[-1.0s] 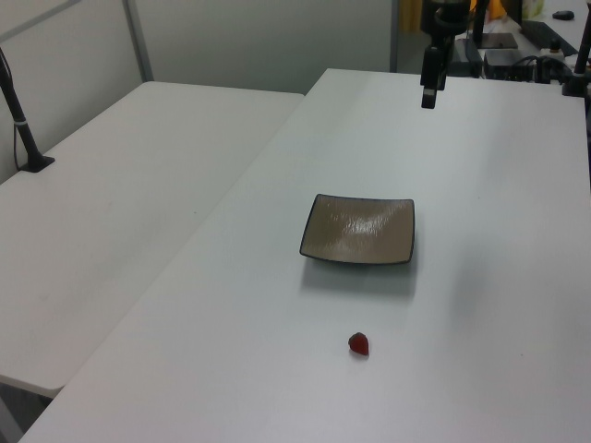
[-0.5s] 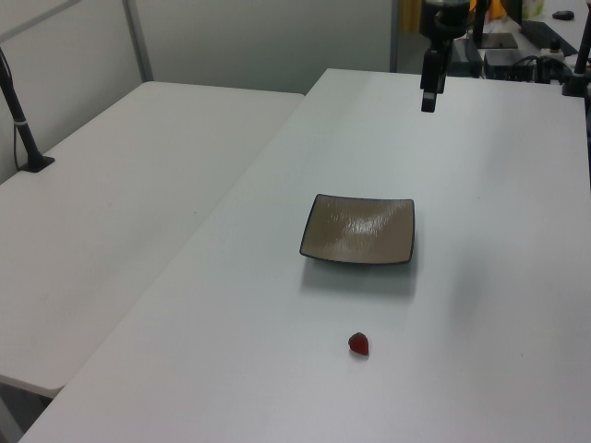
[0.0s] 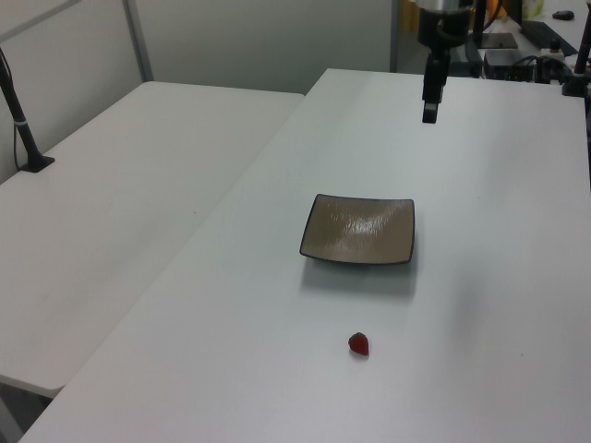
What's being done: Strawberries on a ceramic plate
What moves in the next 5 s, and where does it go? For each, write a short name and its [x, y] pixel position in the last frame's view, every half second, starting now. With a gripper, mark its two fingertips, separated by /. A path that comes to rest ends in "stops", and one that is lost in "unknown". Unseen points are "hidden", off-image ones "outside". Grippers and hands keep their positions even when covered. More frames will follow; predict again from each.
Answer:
red strawberry: [358, 344] [358, 344] [358, 344] [358, 344] [358, 344] [358, 344] [355, 336] [347, 317] [351, 267] [363, 214] [365, 203]
gripper: [435, 105]/[429, 124] [434, 145]/[439, 168] [424, 198]/[436, 226] [390, 264]/[401, 297] [370, 304]/[379, 340] [360, 325]/[368, 358] [358, 340]/[362, 356] [353, 333]/[356, 347] [351, 264]/[352, 276] [370, 210]/[369, 221] [376, 198]/[376, 208]

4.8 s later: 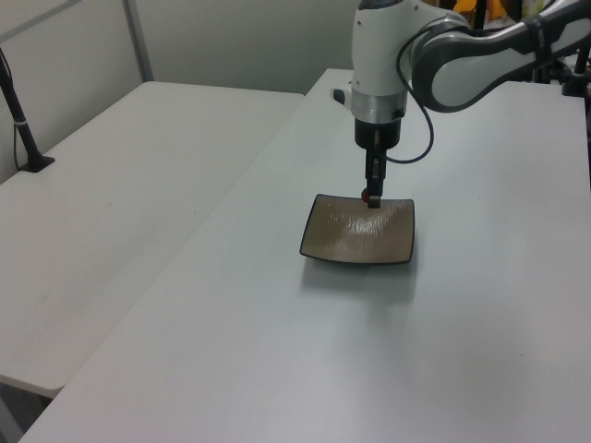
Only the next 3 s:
red strawberry: [369, 196] [359, 215] [355, 231] [360, 238] stops
gripper: [375, 196]/[374, 206] [364, 212]/[364, 222] [358, 231]/[357, 241] [358, 223]/[357, 250] [385, 172]/[382, 197] [446, 82]/[440, 101] [462, 60]/[449, 73]

